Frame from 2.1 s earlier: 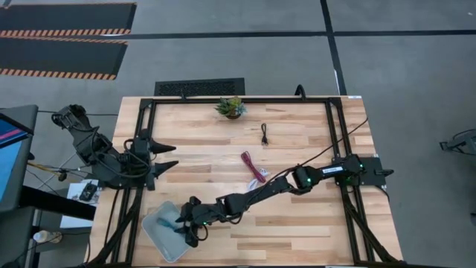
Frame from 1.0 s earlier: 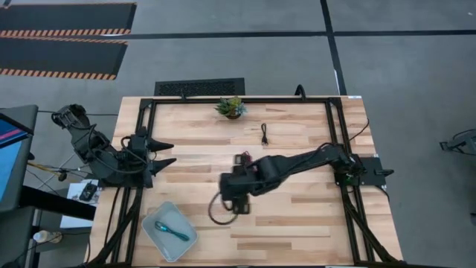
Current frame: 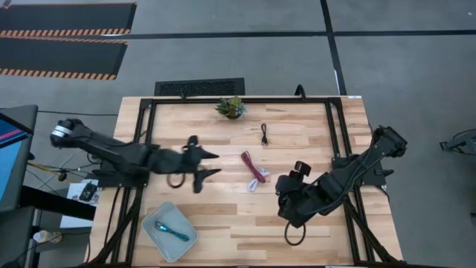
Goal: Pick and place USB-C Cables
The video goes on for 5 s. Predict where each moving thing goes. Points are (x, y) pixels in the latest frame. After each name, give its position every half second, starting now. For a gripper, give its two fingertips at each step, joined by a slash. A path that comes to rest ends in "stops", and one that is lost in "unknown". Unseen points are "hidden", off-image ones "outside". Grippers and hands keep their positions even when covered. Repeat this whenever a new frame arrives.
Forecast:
maroon coiled cable: (253, 167) (253, 167) (253, 167) (253, 166) (253, 164) (248, 163) (230, 162) (200, 166) (183, 169) (185, 172) (186, 175)
robot's left gripper: (220, 156)/(222, 168) (250, 160)/(250, 171) (259, 165)/(256, 175) (253, 159)/(251, 168) (248, 166)/(248, 166) (247, 167)/(247, 168) (222, 163)/(222, 164) (196, 169)/(196, 169) (187, 177)/(187, 177) (185, 177)/(185, 178) (189, 181)/(189, 181)
robot's right gripper: (276, 193)/(281, 180) (275, 196)/(280, 183) (272, 202)/(277, 188) (272, 204)/(277, 190) (268, 206)/(273, 193) (270, 208)/(274, 194) (267, 208)/(272, 194) (223, 203)/(228, 188) (197, 187)/(202, 174) (192, 186)/(197, 168) (191, 185)/(195, 167)

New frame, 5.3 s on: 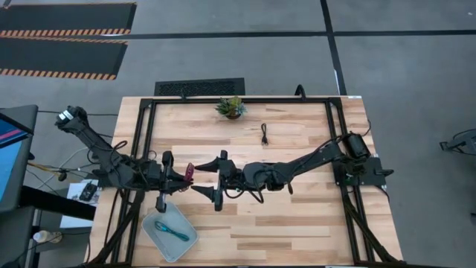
maroon coiled cable: (187, 177) (193, 180) (197, 180) (198, 177) (197, 179) (186, 195) (175, 211) (170, 220) (174, 221) (176, 222) (178, 222)
robot's left gripper: (194, 180)/(194, 181) (201, 186)/(201, 186) (201, 184)/(201, 185) (201, 180)/(201, 184) (202, 182)/(200, 194) (186, 169)/(187, 177) (170, 145)/(170, 152) (167, 141)/(167, 148) (167, 140)/(167, 148) stops
robot's right gripper: (191, 186)/(195, 167) (191, 185)/(195, 166) (192, 177)/(194, 168) (192, 174)/(193, 173) (200, 168)/(200, 166) (202, 188)/(202, 186) (171, 212)/(171, 210) (164, 220)/(164, 219) (168, 217)/(168, 216) (171, 218)/(171, 217) (173, 220)/(173, 219)

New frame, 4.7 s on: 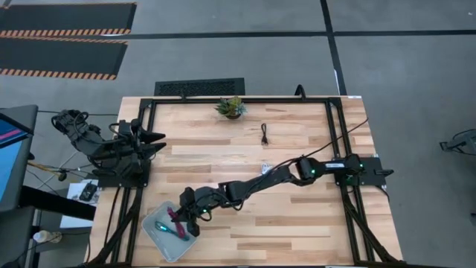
robot's right gripper: (172, 221)/(172, 220) (174, 220)/(174, 218) (175, 221)/(175, 217) (175, 225)/(175, 214) (173, 232)/(172, 216) (167, 229)/(166, 213) (168, 228)/(166, 211) (177, 205)/(180, 188) (182, 197)/(186, 183) (182, 203)/(186, 189) (174, 222)/(173, 207)

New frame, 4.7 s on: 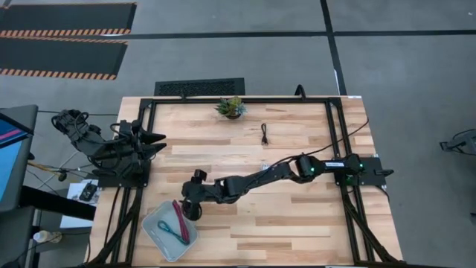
robot's left gripper: (166, 137)/(167, 144) (167, 138)/(167, 145) (167, 139)/(168, 146) (167, 140)/(168, 147) (168, 142)/(168, 149) (176, 151)/(177, 158) (177, 150)/(179, 156) (180, 150)/(182, 156) (200, 157)/(204, 163) (220, 157)/(223, 163) (249, 157)/(253, 163)
robot's right gripper: (179, 203)/(183, 189) (174, 222)/(173, 207) (195, 188)/(194, 171) (263, 156)/(267, 138) (284, 168)/(291, 154) (265, 174)/(273, 164) (263, 167)/(272, 159) (262, 167)/(272, 157) (265, 177)/(274, 166) (267, 184)/(275, 173) (279, 198)/(288, 189)

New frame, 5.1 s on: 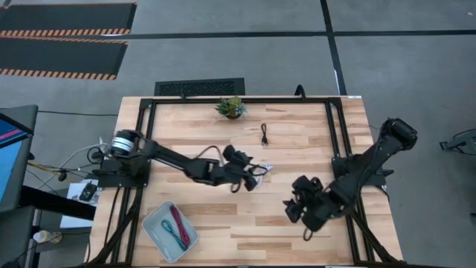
white coiled cable: (262, 176) (262, 176) (262, 175) (249, 180) (231, 185) (198, 191) (198, 199) (200, 199) (201, 197) (203, 195) (205, 189)
robot's left gripper: (253, 158)/(258, 164) (265, 167)/(271, 177) (259, 172)/(262, 176) (258, 183)/(259, 184) (233, 185)/(233, 185) (200, 195)/(200, 196) (201, 200)/(201, 201) (202, 201)/(202, 202) (204, 197)/(203, 199) (208, 196)/(207, 198) (206, 197)/(204, 210)
robot's right gripper: (282, 201)/(292, 192) (288, 209)/(296, 199) (286, 208)/(295, 198) (285, 206)/(294, 196) (274, 198)/(282, 188) (227, 197)/(232, 183) (207, 203)/(208, 185) (201, 205)/(201, 186) (199, 198)/(200, 186) (200, 193)/(200, 192) (205, 180)/(205, 179)

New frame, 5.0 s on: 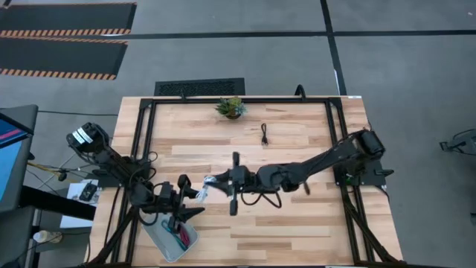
white coiled cable: (205, 189) (225, 192) (189, 220) (184, 223) (180, 226) stops
robot's left gripper: (206, 197)/(204, 210) (192, 187)/(190, 199) (175, 163)/(173, 173) (175, 161)/(173, 172) (175, 161)/(174, 171) (175, 159)/(174, 169) (175, 158)/(175, 169) (178, 151)/(180, 161) (213, 147)/(217, 155) (248, 128)/(255, 135) (263, 128)/(270, 135)
robot's right gripper: (205, 180)/(205, 179) (227, 188)/(227, 186) (179, 220)/(179, 219) (170, 224)/(170, 223) (175, 224)/(175, 219) (176, 226)/(177, 214) (178, 229)/(177, 218) (225, 204)/(224, 188) (271, 158)/(280, 144) (280, 157)/(290, 146) (282, 167)/(291, 155)

